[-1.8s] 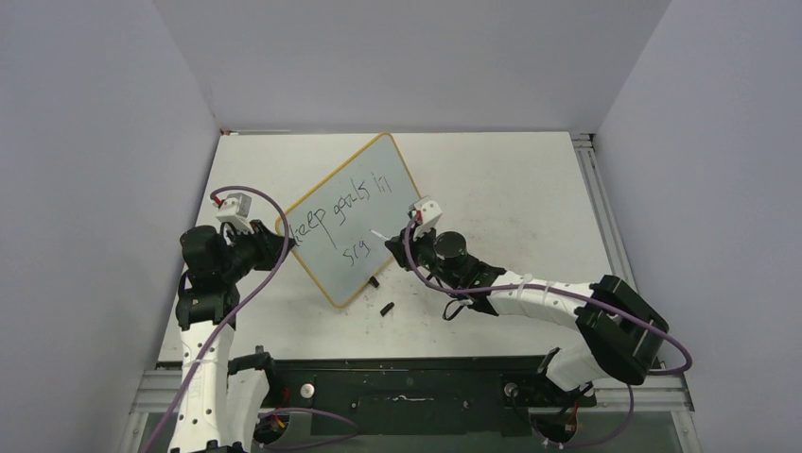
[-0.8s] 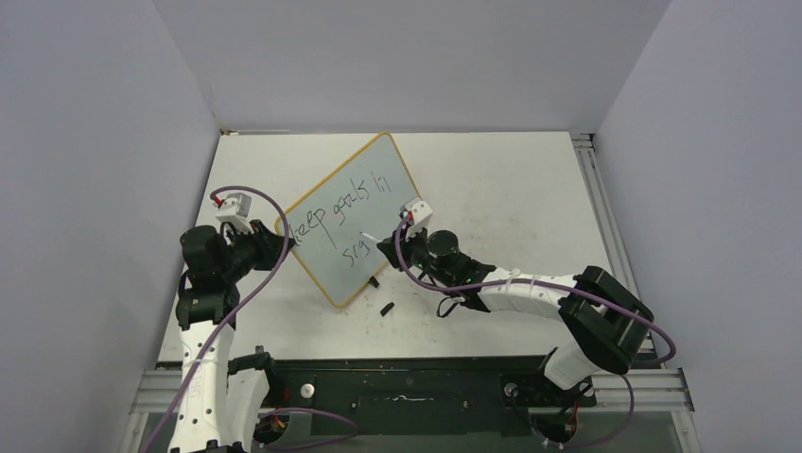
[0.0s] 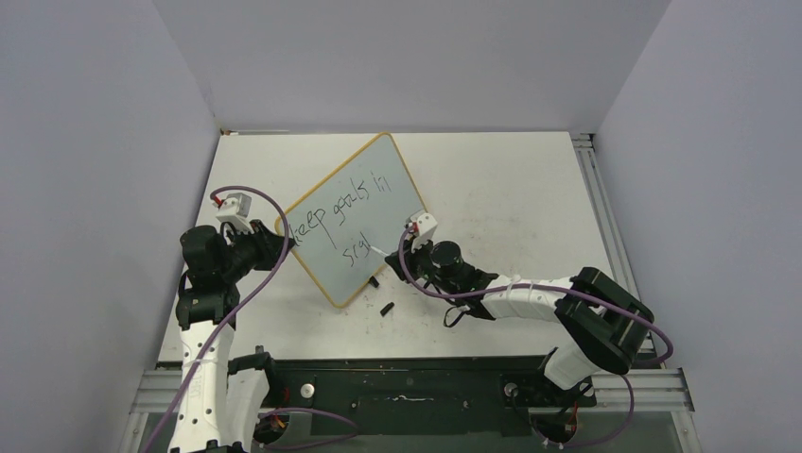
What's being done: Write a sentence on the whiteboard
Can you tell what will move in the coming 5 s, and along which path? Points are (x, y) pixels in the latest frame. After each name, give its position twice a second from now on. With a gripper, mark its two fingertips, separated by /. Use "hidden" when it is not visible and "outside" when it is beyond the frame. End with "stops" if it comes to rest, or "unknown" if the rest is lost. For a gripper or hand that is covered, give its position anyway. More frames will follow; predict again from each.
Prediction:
white marker pen: (387, 257) (387, 257) (386, 249) (386, 244) (389, 247) (392, 253) (394, 249) (393, 243) (391, 241) (396, 237) (396, 234)
robot's right gripper: (387, 257)/(392, 254) (388, 257)/(392, 254) (383, 248)/(388, 245) (388, 243)/(392, 240) (390, 249)/(394, 247) (391, 254)/(396, 251) (393, 249)/(398, 246) (394, 244)/(398, 241) (390, 243)/(395, 240) (398, 235)/(403, 232) (395, 231)/(400, 228)

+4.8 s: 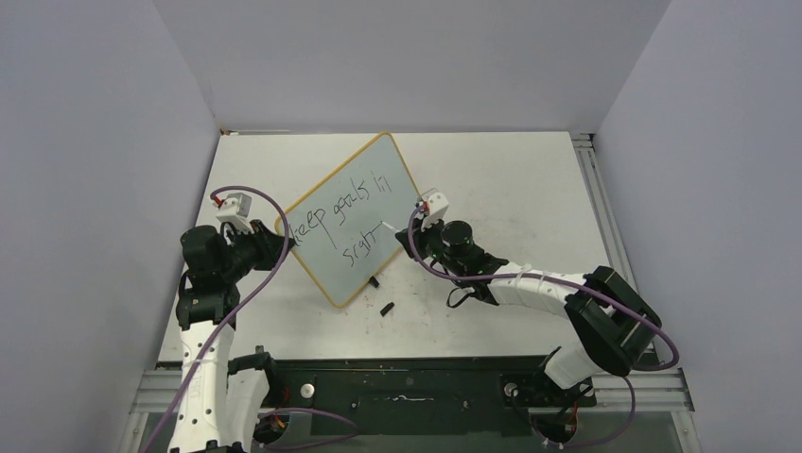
white marker pen: (397, 234) (394, 235) (391, 235) (395, 239) (402, 238) (406, 239) (405, 242) (405, 242) (418, 226) (429, 222) (437, 240)
robot's left gripper: (289, 239)/(293, 239) (289, 239)/(293, 239) (289, 239)/(293, 239) (289, 239)/(293, 239) (290, 239)/(293, 239) (290, 239)/(293, 239) (290, 239)/(293, 239) (290, 239)/(293, 239) (289, 239)/(294, 239) (269, 239)/(299, 238) (279, 183)/(316, 201)
robot's right gripper: (397, 234)/(402, 231) (391, 225)/(395, 222) (389, 231)/(394, 228) (393, 250)/(398, 247) (400, 247)/(405, 245) (406, 238)/(411, 235) (404, 245)/(409, 242) (403, 248)/(407, 245) (409, 236)/(414, 233) (430, 226)/(436, 223) (437, 237)/(442, 234)

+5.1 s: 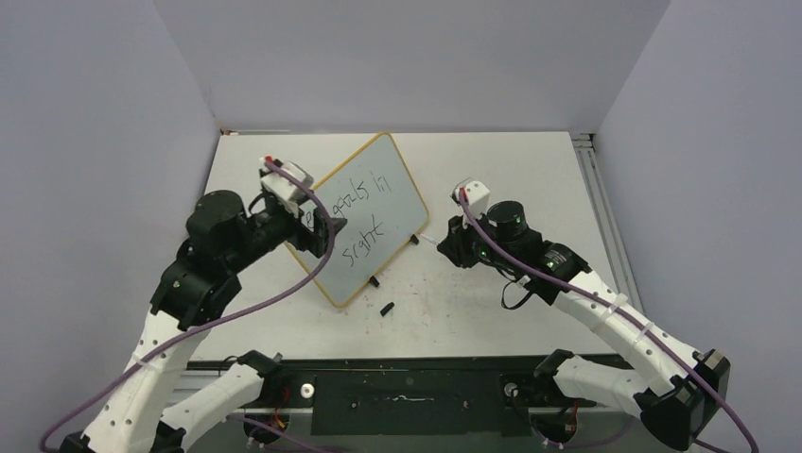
white marker pen: (440, 245) (457, 260) (465, 265) (469, 266) (471, 262) (472, 258) (452, 271) (436, 291) (429, 302) stops
black marker cap: (387, 308) hidden hidden hidden hidden hidden (387, 290) (389, 300) (392, 309) stops
robot's left gripper: (316, 192)/(346, 217) (387, 288)/(403, 310) (382, 306)/(395, 317) (380, 308)/(389, 316) (381, 308)/(388, 314) (385, 308)/(387, 309) (383, 273)/(385, 275) (382, 307)/(383, 310) (384, 311)/(385, 314) stops
robot's right gripper: (440, 246)/(445, 243) (458, 264)/(462, 262) (465, 264)/(470, 262) (469, 269)/(474, 266) (470, 268)/(475, 265) (473, 263)/(478, 260) (449, 270)/(453, 267) (439, 290)/(440, 288) (433, 304)/(434, 302) stops

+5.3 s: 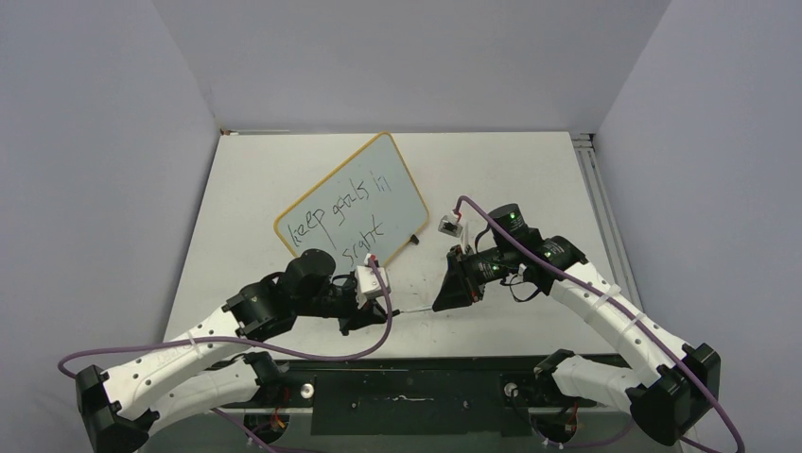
white marker pen: (427, 309) (427, 309) (427, 310) (426, 313) (424, 316) (421, 319) (418, 322) (417, 323) stops
black marker cap: (393, 313) (393, 314) (393, 315) (393, 317) (394, 320) (396, 324) (394, 328) (393, 330) (393, 331) stops
robot's left gripper: (386, 315)/(386, 317) (386, 315)/(386, 318) (386, 316)/(387, 319) (387, 317)/(387, 320) (388, 322)/(389, 325) (390, 323)/(391, 326) (389, 328)/(389, 330) (388, 330)/(389, 333) stops
robot's right gripper: (433, 308)/(435, 305) (433, 307)/(435, 305) (433, 308)/(434, 305) (432, 310)/(433, 307) (428, 313)/(429, 311) (421, 318)/(422, 315) (418, 322)/(418, 320) (416, 323)/(417, 321) stops

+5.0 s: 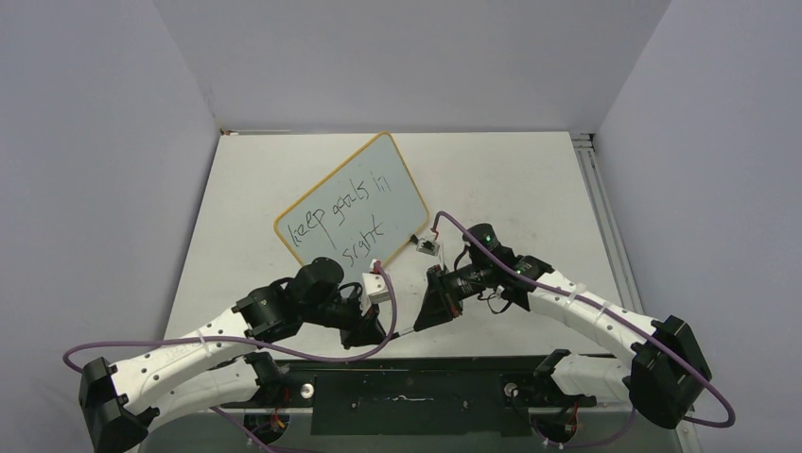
white marker pen: (415, 329) (415, 323) (416, 315) (416, 308) (415, 290) stops
black marker cap: (392, 337) (391, 327) (391, 316) (390, 306) (389, 284) (388, 280) stops
robot's left gripper: (387, 335)/(388, 338) (387, 336)/(388, 339) (385, 310)/(388, 321) (374, 271)/(391, 292) (380, 268)/(391, 277) (383, 268)/(386, 271) (385, 269)/(386, 270) (388, 266)/(389, 268) (392, 264)/(393, 266) stops
robot's right gripper: (414, 329)/(414, 326) (412, 329)/(413, 327) (413, 328)/(414, 325) (415, 307)/(416, 305) (414, 289)/(415, 285) stops

